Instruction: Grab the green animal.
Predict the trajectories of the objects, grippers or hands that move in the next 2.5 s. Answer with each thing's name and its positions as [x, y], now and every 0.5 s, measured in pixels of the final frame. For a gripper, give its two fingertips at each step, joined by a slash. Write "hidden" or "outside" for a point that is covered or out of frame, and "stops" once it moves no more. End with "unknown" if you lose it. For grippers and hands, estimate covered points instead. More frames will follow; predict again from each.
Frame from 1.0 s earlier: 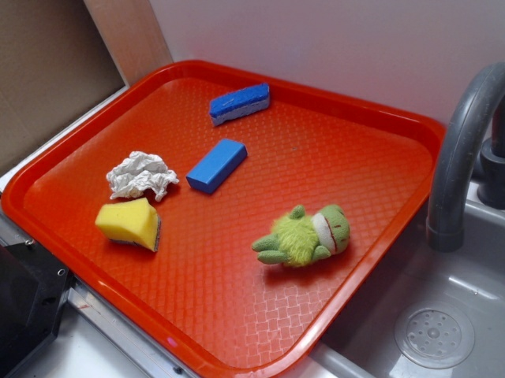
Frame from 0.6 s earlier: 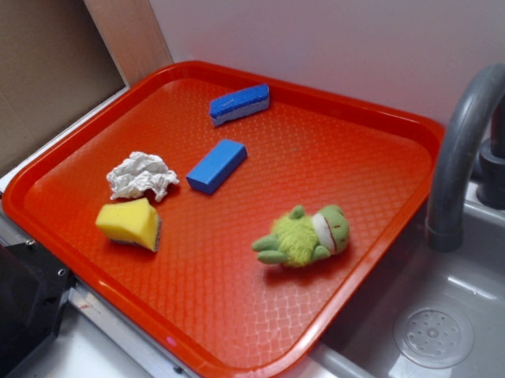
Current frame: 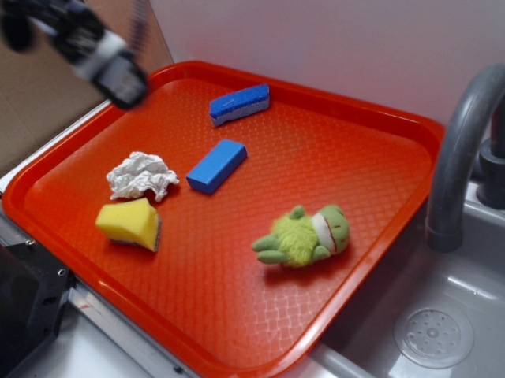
green plush animal: [304, 237] [304, 237] [304, 237] [309, 240] [318, 243] [261, 165]
robot's right gripper: [115, 64]/[138, 94] [250, 150]/[283, 201] [279, 198]/[308, 253] [289, 223]/[314, 279] [297, 232]/[316, 273] [245, 179]/[263, 209]

